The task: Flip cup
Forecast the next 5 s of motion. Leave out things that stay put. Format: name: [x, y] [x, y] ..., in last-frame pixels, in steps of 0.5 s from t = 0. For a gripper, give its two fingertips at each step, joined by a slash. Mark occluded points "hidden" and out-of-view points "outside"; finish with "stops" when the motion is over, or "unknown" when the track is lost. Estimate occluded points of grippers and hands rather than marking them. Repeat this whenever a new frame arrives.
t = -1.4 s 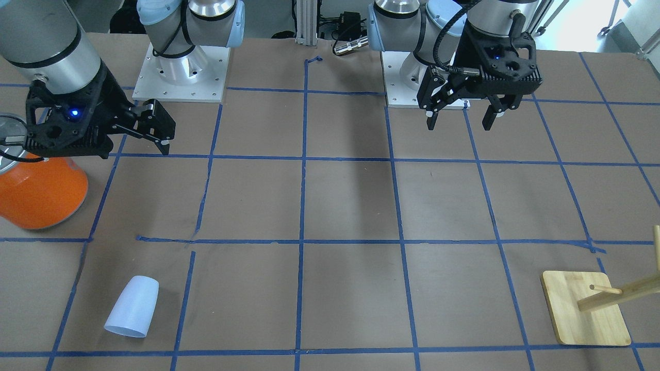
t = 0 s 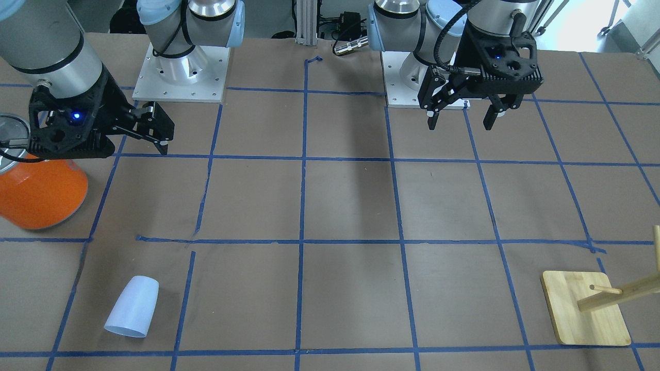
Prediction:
light blue cup: [132, 307] [132, 307] [132, 307] [132, 307] [132, 307] [132, 307] [137, 308] [164, 303] [268, 276] [326, 258] [336, 250]
robot's right gripper: [167, 151]/[113, 153] [170, 154]/[116, 157] [166, 194]/[114, 196] [162, 257]/[116, 257] [153, 284]/[110, 282] [157, 305]/[117, 300] [155, 315]/[122, 311] [204, 302]/[167, 304] [310, 257]/[280, 276] [334, 245]/[327, 273] [336, 240]/[340, 268]

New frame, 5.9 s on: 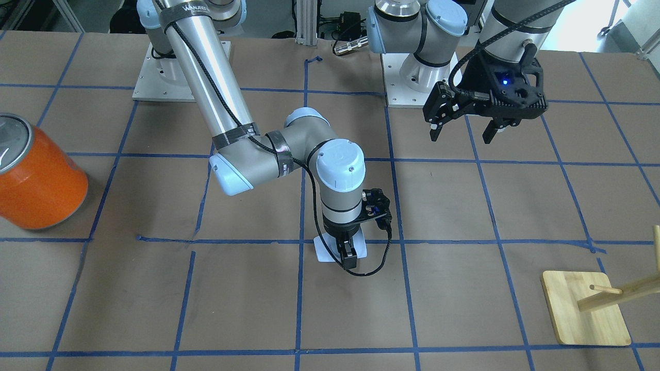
light blue cup: [340, 247] [342, 250] [343, 252] [343, 250] [343, 249] [343, 249] [342, 249] [342, 252] [405, 276] [470, 301] [474, 302]
robot's left gripper: [483, 141]/[435, 139] [487, 157]/[441, 152] [478, 196]/[441, 188] [430, 224]/[406, 212] [396, 237]/[380, 227] [364, 239]/[351, 231] [344, 243]/[338, 238] [343, 246]/[342, 245] [392, 279]/[390, 279] [459, 292]/[457, 291] [466, 292]/[461, 290]
robot's right gripper: [340, 235]/[347, 262] [341, 233]/[348, 266] [339, 230]/[340, 265] [263, 220]/[232, 253] [181, 188]/[129, 203] [173, 170]/[118, 178] [173, 176]/[118, 183] [170, 165]/[114, 172] [173, 162]/[117, 169] stops

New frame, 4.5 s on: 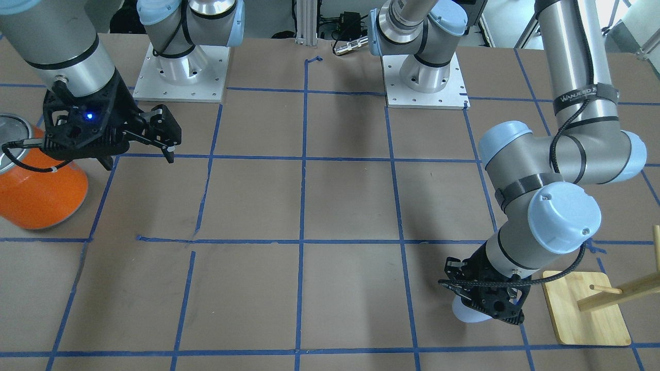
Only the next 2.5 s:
robot's left gripper: [460, 292]/[458, 291] [466, 292]/[460, 289] [475, 285]/[442, 272] [471, 228]/[421, 216] [480, 148]/[427, 143] [478, 136]/[425, 134]

